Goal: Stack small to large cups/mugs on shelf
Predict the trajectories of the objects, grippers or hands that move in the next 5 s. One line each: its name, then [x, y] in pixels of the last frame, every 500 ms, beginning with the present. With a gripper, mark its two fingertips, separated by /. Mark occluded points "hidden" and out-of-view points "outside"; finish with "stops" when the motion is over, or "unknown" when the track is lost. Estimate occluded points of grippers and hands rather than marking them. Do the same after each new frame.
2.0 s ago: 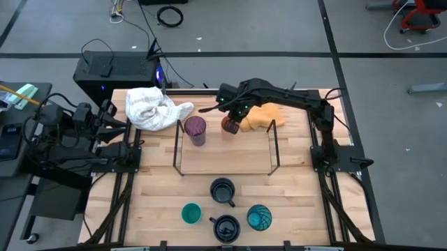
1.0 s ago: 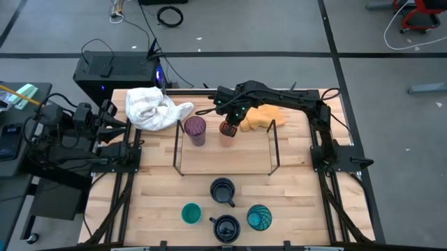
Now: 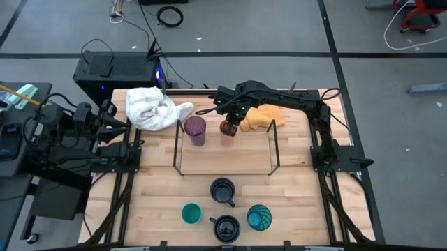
robot's right gripper: [231, 123]/[231, 123] [230, 122]/[230, 122] [230, 121]/[230, 121] [232, 126]/[232, 126] [229, 124]/[229, 124] [229, 122]/[229, 122] [229, 125]/[231, 122] [228, 126]/[230, 122] [227, 120]/[229, 116] [228, 134]/[230, 129] [230, 169]/[233, 163]

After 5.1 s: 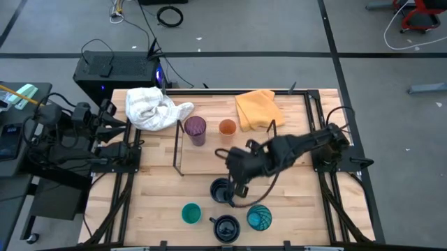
dark gray mug: [223, 191] [223, 191] [223, 191] [223, 191] [223, 191] [223, 191] [223, 191] [223, 192] [223, 189] [231, 180] [238, 170]
robot's right gripper: [232, 173]/[234, 168] [231, 181]/[234, 176] [229, 177]/[232, 173] [227, 182]/[232, 174] [229, 185]/[234, 178] [230, 185]/[235, 178] [227, 186]/[232, 180] [227, 185]/[229, 183] [227, 181]/[228, 181] [233, 169]/[233, 168] [244, 161]/[245, 161]

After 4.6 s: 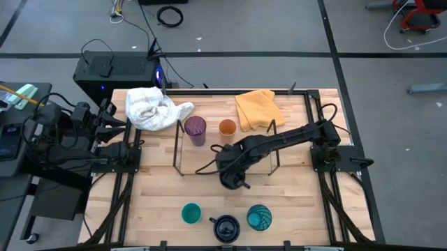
dark gray mug: [233, 178] [240, 168] [247, 159] [250, 150] [252, 141] [254, 135] [256, 131] stops
robot's right gripper: [236, 167]/[237, 167] [245, 158]/[245, 157] [254, 150]/[255, 149] [259, 145]/[259, 145] [260, 133]/[260, 133] [260, 130]/[261, 130] [260, 124]/[261, 124] [260, 120]/[260, 119] stops

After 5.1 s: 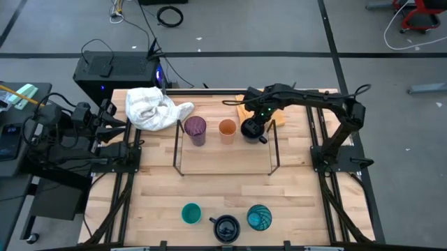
robot's right gripper: [257, 123]/[257, 123] [255, 126]/[255, 126] [254, 129]/[255, 128] [254, 129]/[255, 128] [253, 130]/[256, 127] [253, 130]/[256, 127] [253, 123]/[256, 120] [253, 116]/[256, 113] [235, 130]/[238, 126] [221, 185]/[222, 179] [216, 221]/[215, 214]

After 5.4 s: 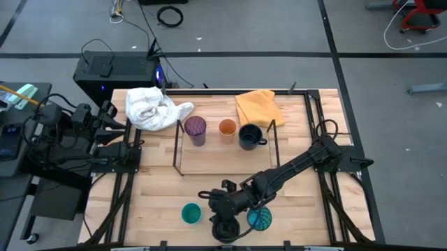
wide navy mug: [226, 229] [226, 229] [226, 229] [226, 229] [226, 229] [226, 229] [226, 230] [227, 221] [231, 201] [238, 176] [238, 170]
robot's right gripper: [212, 218]/[213, 211] [219, 225]/[220, 217] [227, 222]/[229, 211] [229, 221]/[231, 211] [229, 221]/[231, 212] [229, 223]/[231, 214] [229, 219]/[229, 218] [228, 212]/[228, 211] [233, 191]/[233, 191] [242, 167]/[242, 166] [242, 161]/[242, 160]

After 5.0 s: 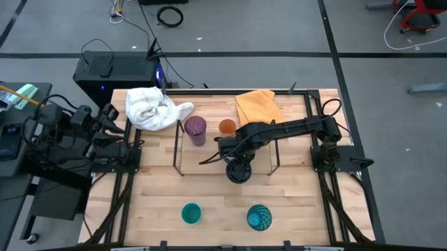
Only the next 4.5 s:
wide navy mug: [238, 170] [239, 171] [240, 173] [241, 171] [244, 165] [247, 159] stops
robot's right gripper: [242, 161]/[242, 160] [237, 162]/[237, 161] [239, 169]/[239, 169] [249, 160]/[249, 159] [250, 156]/[251, 155] stops

